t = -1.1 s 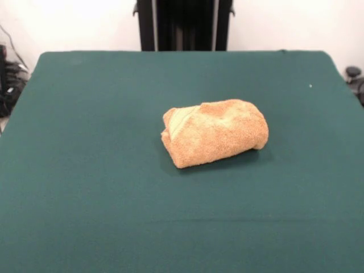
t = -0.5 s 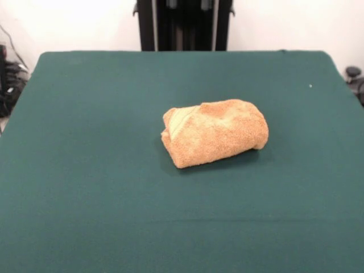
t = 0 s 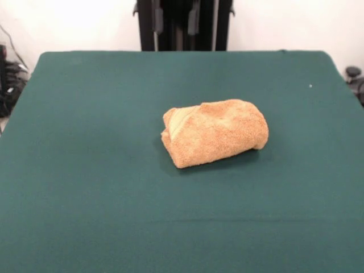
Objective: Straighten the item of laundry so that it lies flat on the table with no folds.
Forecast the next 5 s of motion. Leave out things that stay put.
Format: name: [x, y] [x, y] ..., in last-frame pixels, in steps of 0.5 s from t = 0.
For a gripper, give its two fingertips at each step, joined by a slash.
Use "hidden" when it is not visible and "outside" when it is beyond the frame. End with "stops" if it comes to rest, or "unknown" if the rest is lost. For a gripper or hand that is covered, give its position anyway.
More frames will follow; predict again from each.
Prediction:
gripper: [191, 32]/[165, 31] [174, 67]/[149, 67] [168, 85]/[144, 89] [189, 92]/[166, 100] [218, 91]/[195, 102] [237, 95]/[214, 105] [240, 100]/[217, 108] [221, 105]/[198, 112] [205, 113]/[182, 117] [196, 117]/[173, 121] [195, 122]/[172, 126]

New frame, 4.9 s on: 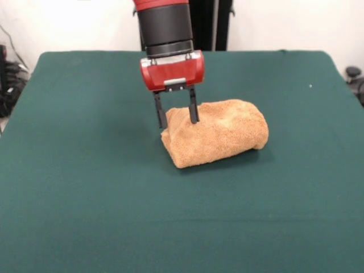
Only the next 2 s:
folded orange towel: [214, 131] [214, 132] [217, 132] [228, 131] [243, 126]
gripper: [195, 121]/[172, 125] [196, 125]/[173, 129] [204, 130]/[182, 136] [224, 128]/[203, 135] [243, 124]/[221, 131]

